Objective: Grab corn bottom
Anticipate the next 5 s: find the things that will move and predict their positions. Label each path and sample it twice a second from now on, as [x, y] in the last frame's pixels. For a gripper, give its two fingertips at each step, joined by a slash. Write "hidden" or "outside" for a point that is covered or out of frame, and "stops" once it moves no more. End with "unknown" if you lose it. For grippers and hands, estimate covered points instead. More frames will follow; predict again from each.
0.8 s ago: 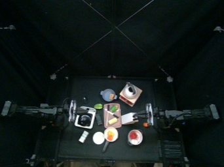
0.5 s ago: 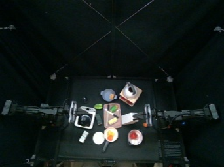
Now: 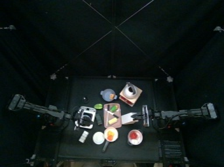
robot's left gripper: [93, 122]/[92, 126] [102, 127]/[100, 134] [109, 134]/[106, 142] [110, 136]/[108, 144] [111, 136]/[108, 144] [111, 135]/[109, 142] [111, 134]/[110, 141] [112, 134]/[110, 141] [112, 133]/[110, 141] stops

